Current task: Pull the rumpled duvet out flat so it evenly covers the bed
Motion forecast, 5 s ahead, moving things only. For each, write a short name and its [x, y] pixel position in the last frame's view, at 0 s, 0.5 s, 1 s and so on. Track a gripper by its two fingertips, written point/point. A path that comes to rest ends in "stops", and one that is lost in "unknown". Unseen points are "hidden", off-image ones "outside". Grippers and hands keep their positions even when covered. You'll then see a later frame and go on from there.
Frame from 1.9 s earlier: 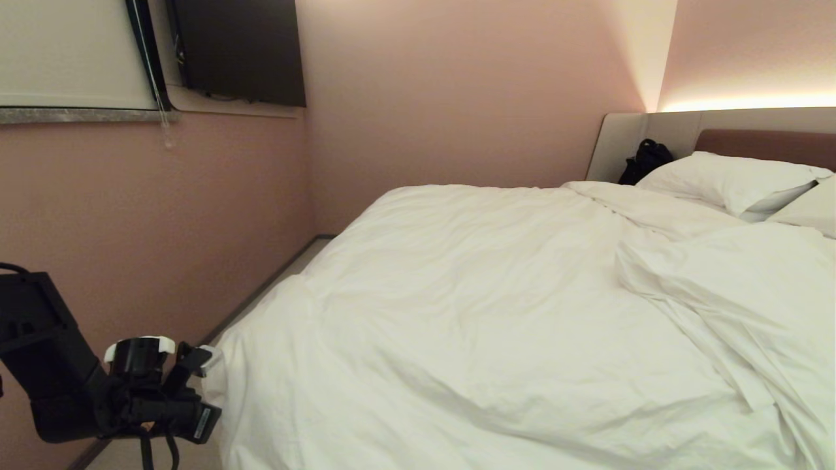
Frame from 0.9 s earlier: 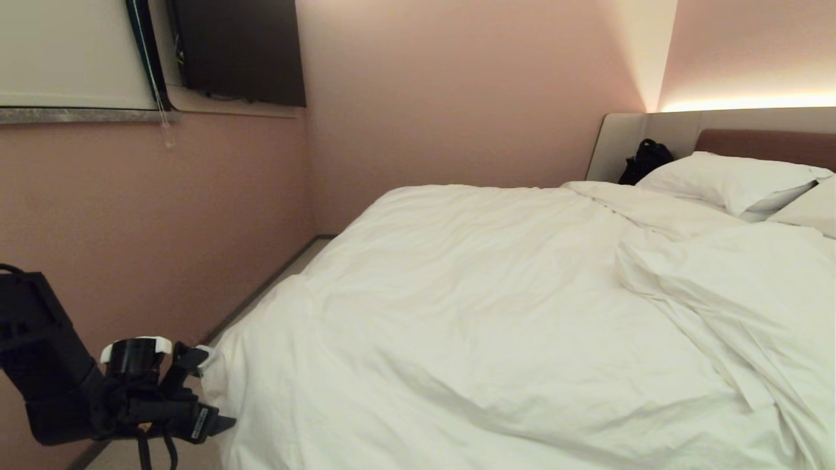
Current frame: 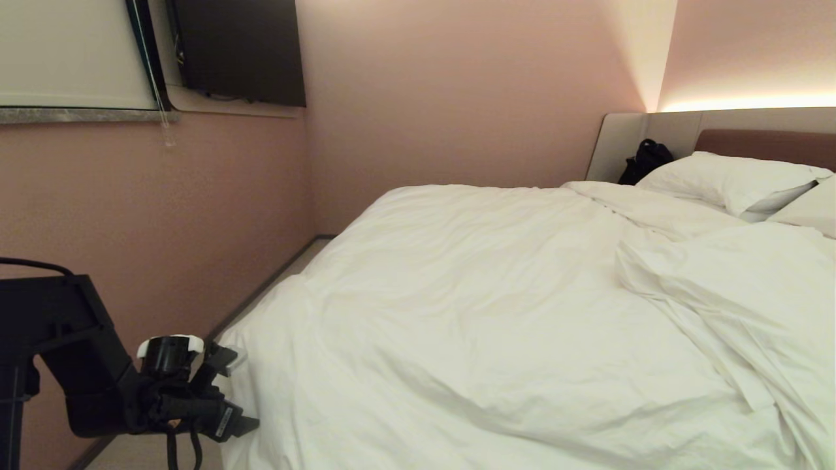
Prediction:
robot's left gripper: [225, 397]/[265, 418] [225, 401]/[266, 421] [217, 407]/[260, 428] [226, 414]/[249, 428] [236, 420]/[238, 421] [215, 429]/[217, 429] [178, 434]/[179, 435] [251, 352]/[252, 352] [323, 303]/[324, 303] [327, 313]/[328, 313] [302, 347]/[303, 347]

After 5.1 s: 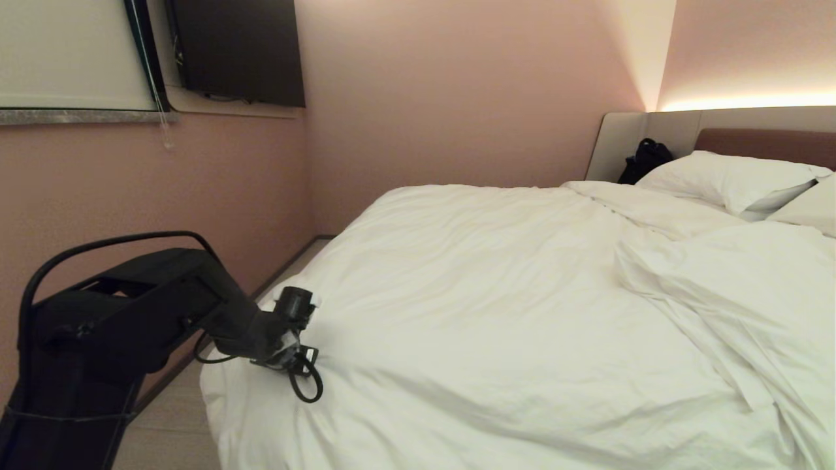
robot's left gripper: [289, 361]/[290, 362] [218, 394]/[220, 394] [173, 399]/[174, 399] [150, 343]/[153, 343] [65, 326]/[68, 326] [5, 392]/[8, 392] outside outside outside outside outside

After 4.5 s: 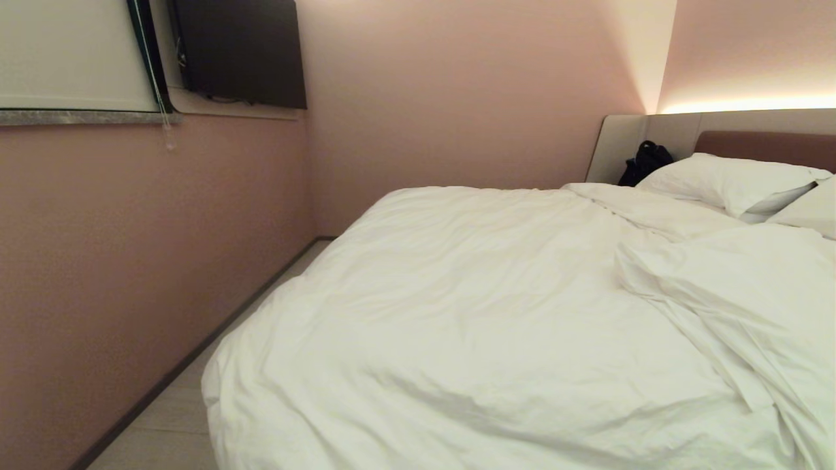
white duvet: [526, 333] [526, 333] [526, 333] [526, 333] [526, 332] [525, 330] [522, 330] [491, 329] [451, 328] [410, 326] [372, 326]

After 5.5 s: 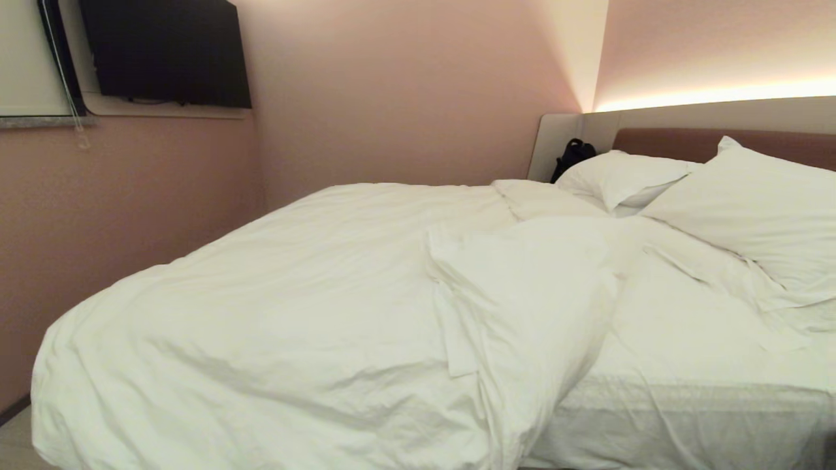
white duvet: [333, 325] [295, 324] [271, 324] stops

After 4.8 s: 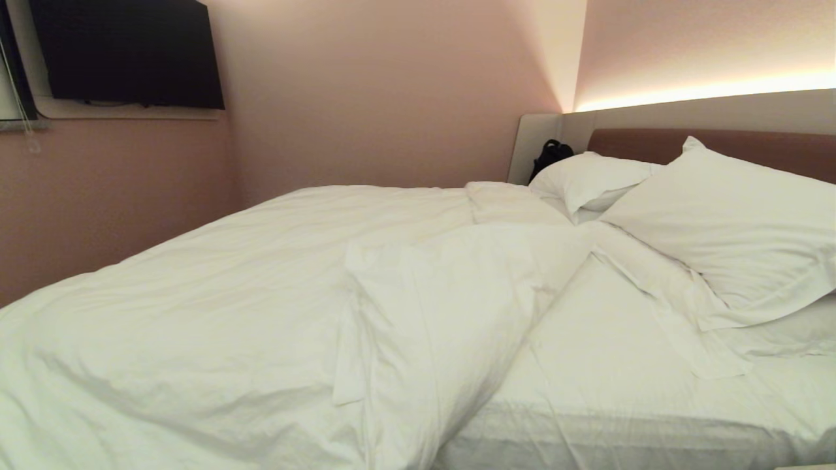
robot's right gripper: outside outside outside [750, 251]/[750, 251] [640, 234]/[641, 234] [570, 257]/[570, 257] [532, 284]/[532, 284] [502, 293]/[503, 293] [482, 296]/[482, 296] [474, 304]/[474, 304] [459, 314]/[484, 302]

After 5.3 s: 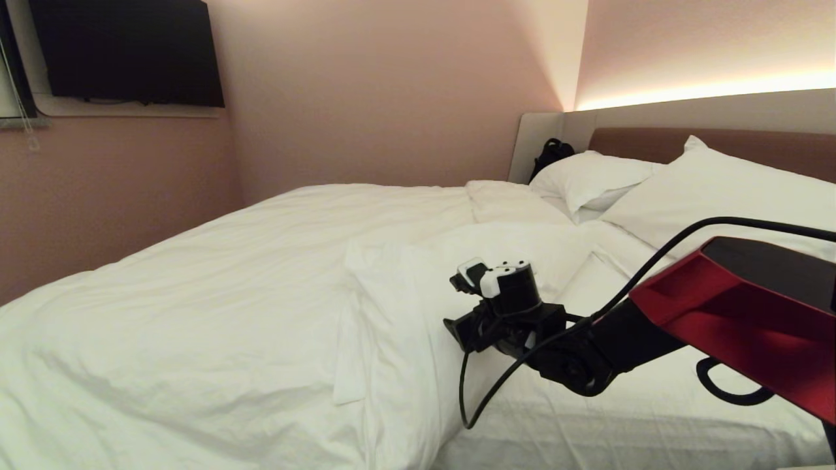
white duvet: [270, 330] [270, 330] [270, 330] [271, 330] [272, 330] [273, 330] [276, 330] [282, 333] stops
robot's right gripper: [449, 320]/[483, 302] [409, 346]/[452, 316] [386, 384]/[431, 347] [393, 372]/[438, 339] [407, 368]/[445, 341] [423, 357]/[429, 352] [440, 355]/[441, 355] [475, 378]/[476, 377] [493, 394]/[494, 393] [477, 403]/[501, 385] [436, 392]/[481, 358]

